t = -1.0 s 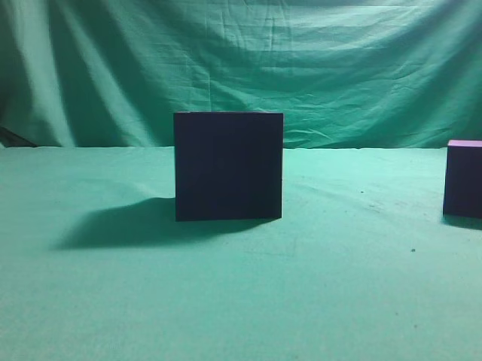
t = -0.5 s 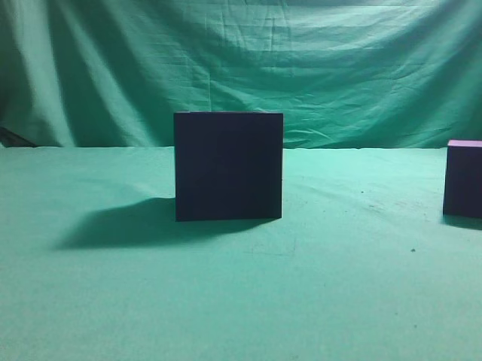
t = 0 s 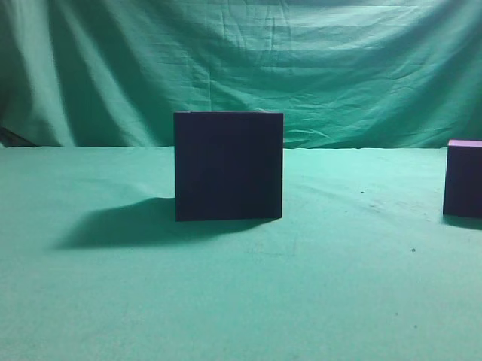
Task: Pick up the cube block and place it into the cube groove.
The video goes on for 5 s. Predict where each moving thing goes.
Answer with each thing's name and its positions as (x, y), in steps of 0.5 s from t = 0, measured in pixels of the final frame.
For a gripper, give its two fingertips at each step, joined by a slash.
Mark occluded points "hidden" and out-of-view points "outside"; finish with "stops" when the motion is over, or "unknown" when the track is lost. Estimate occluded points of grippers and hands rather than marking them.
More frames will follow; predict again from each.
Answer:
small purple cube: (479, 180) (479, 180) (479, 180) (479, 180) (479, 180) (476, 170) (458, 138) (308, 11) (244, 30) (233, 65) (245, 87)
large dark open-top box: (228, 165) (228, 165) (228, 165) (228, 165) (228, 165) (228, 165) (228, 165) (228, 165) (228, 165) (231, 166) (240, 166)
robot gripper: outside outside outside outside (469, 111)/(480, 115) (462, 151)/(480, 156) (455, 128)/(480, 135) outside (207, 3)/(285, 25) (197, 38)/(275, 61) (210, 61)/(287, 73)

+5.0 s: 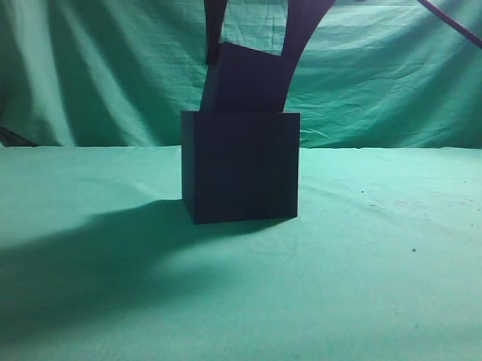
small purple cube: (246, 89) (255, 89) (257, 89) hidden hidden hidden hidden hidden hidden hidden hidden
large dark open-top box: (240, 166) (249, 167) (253, 167) stops
robot gripper: (211, 63)/(288, 74) (219, 66)/(296, 71) (220, 61)/(297, 68) (209, 49)/(294, 65) outside outside outside outside outside outside outside

